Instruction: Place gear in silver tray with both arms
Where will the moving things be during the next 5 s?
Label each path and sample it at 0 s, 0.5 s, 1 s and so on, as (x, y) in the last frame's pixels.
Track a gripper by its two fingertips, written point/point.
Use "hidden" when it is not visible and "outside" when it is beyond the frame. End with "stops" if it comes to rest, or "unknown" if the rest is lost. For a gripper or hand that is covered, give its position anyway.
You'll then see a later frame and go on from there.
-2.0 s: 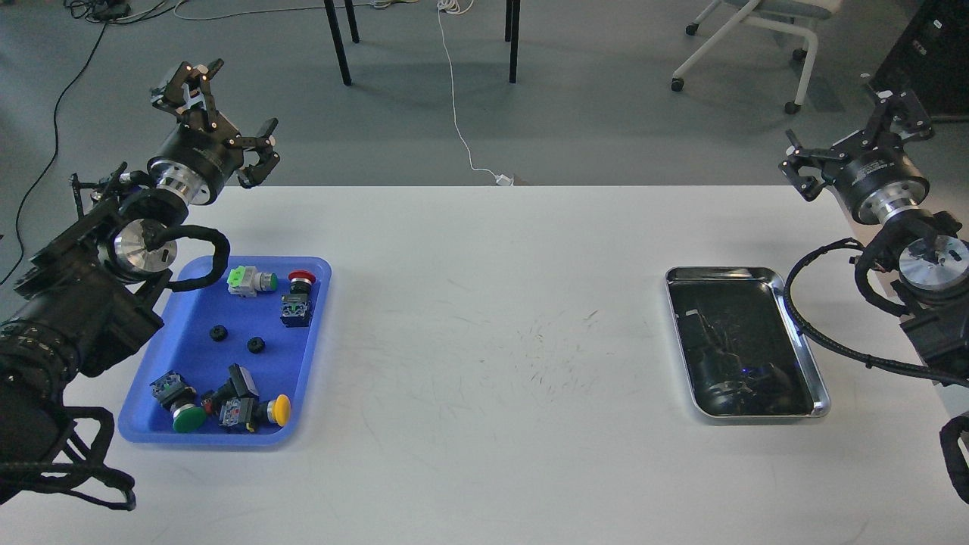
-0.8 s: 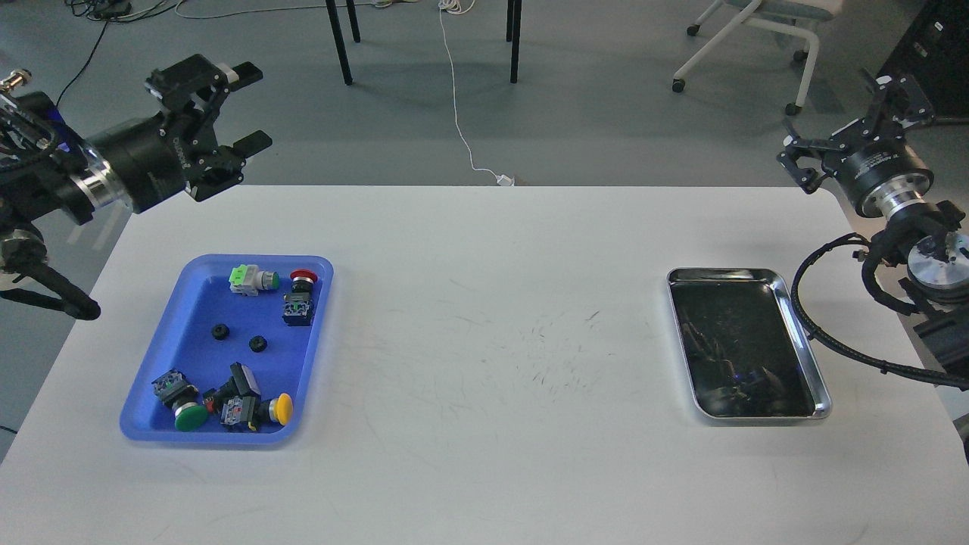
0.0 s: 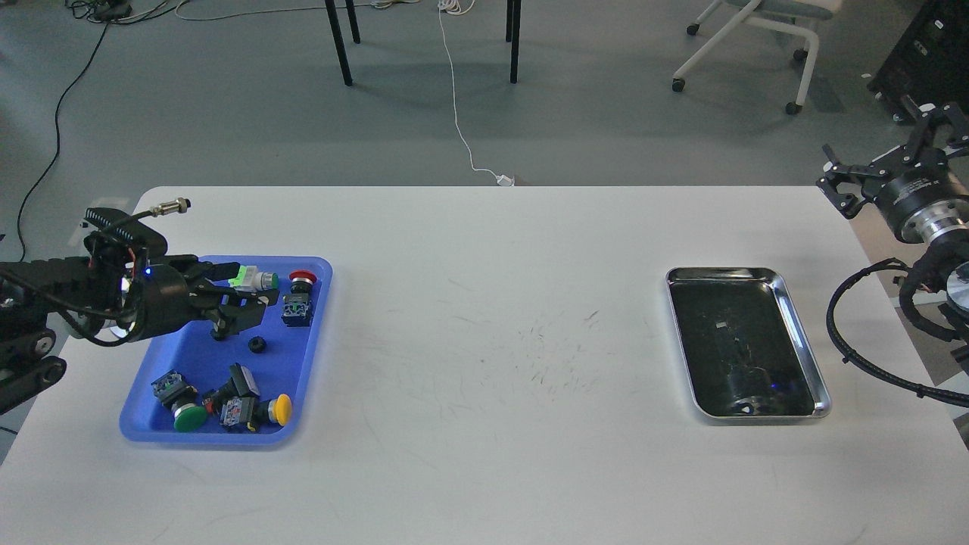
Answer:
small black gear: (218, 332) (218, 332) hidden hidden hidden hidden hidden hidden (559, 368) stops
robot's left gripper: (286, 283)/(248, 263) (240, 328)/(208, 313) (234, 330)/(210, 319) (227, 342)/(221, 339) (240, 290)/(234, 287) (424, 241)/(419, 237) (558, 359)/(553, 353) (582, 373)/(576, 364) (584, 377)/(564, 352) (582, 247)/(548, 251) (377, 49)/(401, 113)
robot's right gripper: (903, 100)/(830, 144) (900, 106)/(828, 150) (895, 109)/(823, 152) (899, 113)/(827, 156) (903, 109)/(831, 153) (919, 68)/(841, 119) (889, 28)/(814, 89) (854, 3)/(786, 72) (849, 2)/(782, 70) outside/(754, 51) outside/(617, 58)

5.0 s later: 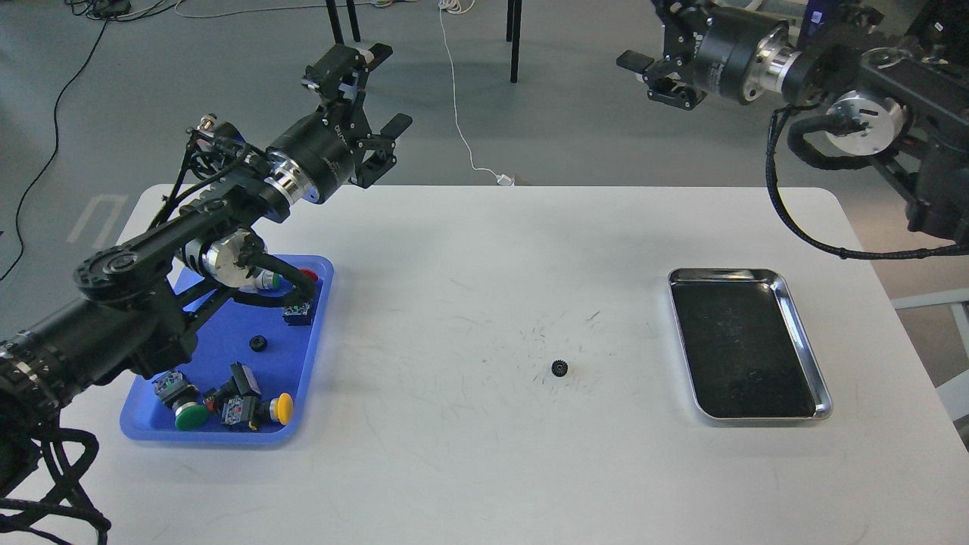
robot's left gripper: (382, 52)/(404, 116) (265, 29)/(320, 90) (246, 44)/(303, 103) (238, 50)/(294, 108) (239, 49)/(295, 108) (223, 45)/(280, 105) (222, 45)/(279, 105) (221, 43)/(279, 103) (222, 35)/(280, 96) (225, 40)/(282, 101) (229, 30)/(286, 92)
robot's right gripper: outside/(625, 55) (483, 222)/(531, 224) (517, 370)/(548, 329) (536, 380)/(555, 346) (539, 381)/(552, 361) (546, 383)/(558, 362) (558, 382)/(567, 365) (560, 379)/(566, 368) (655, 308)/(663, 297) (732, 365)/(741, 354) (733, 374)/(759, 347)

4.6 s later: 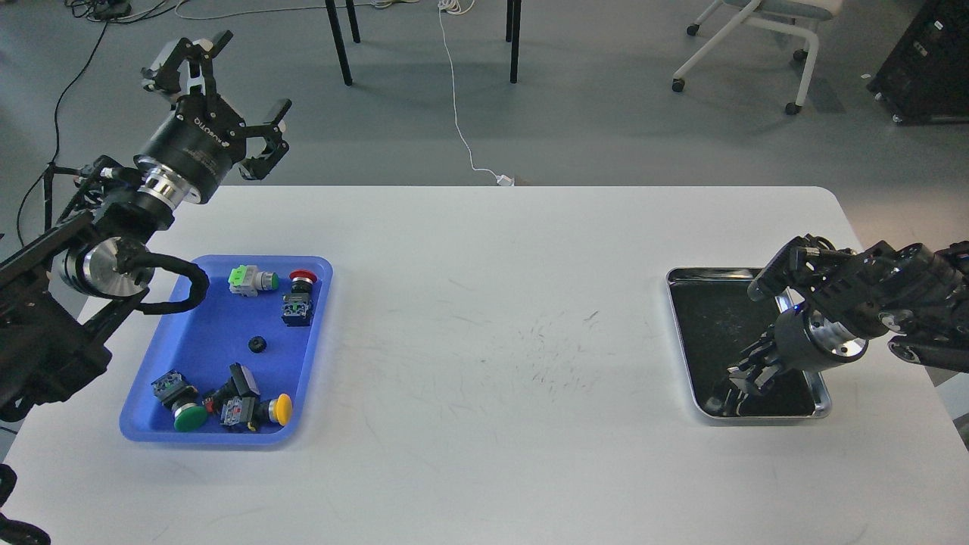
robot's left gripper: (225, 39)/(282, 99) (223, 28)/(280, 90) (235, 34)/(270, 104) (310, 138)/(284, 161) (303, 299)/(268, 279) (268, 331)/(244, 316) (268, 344)/(249, 332) (264, 341)/(253, 334) (271, 322)/(263, 317) (387, 280)/(381, 272) (528, 317)/(521, 309)
robot's right gripper: (734, 376)/(747, 360) (718, 344)/(752, 313) (666, 136)/(710, 148) (711, 2)/(699, 70) (790, 94)/(732, 151) (785, 109)/(727, 165) (782, 110)/(724, 165) (781, 109)/(723, 165) (782, 100)/(722, 157) (822, 46)/(752, 106) outside/(767, 5)

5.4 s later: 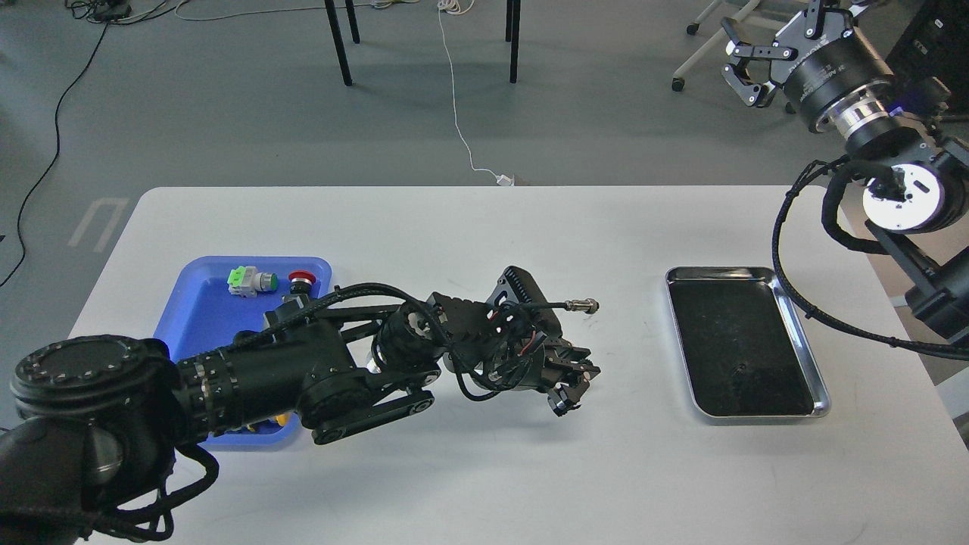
small black gear: hidden hidden (574, 371) (574, 371) (574, 371) hidden hidden hidden hidden hidden (751, 317)
robot's left gripper: (592, 368)/(585, 357) (595, 376)/(579, 350) (566, 299)/(537, 281) (410, 105)/(398, 153) (287, 43)/(323, 108) (260, 33)/(299, 99) (261, 36)/(299, 101) (258, 36)/(297, 102) (251, 32)/(290, 97) (254, 34)/(292, 100) (238, 28)/(278, 95)
robot's right gripper: outside/(732, 16) outside/(695, 17) outside/(720, 30) (611, 68)/(632, 118) (521, 296)/(561, 267) (559, 372)/(576, 341) (565, 382)/(577, 361) (570, 361)/(573, 355) (696, 274)/(700, 268) (764, 318)/(773, 306) (716, 312)/(750, 271)

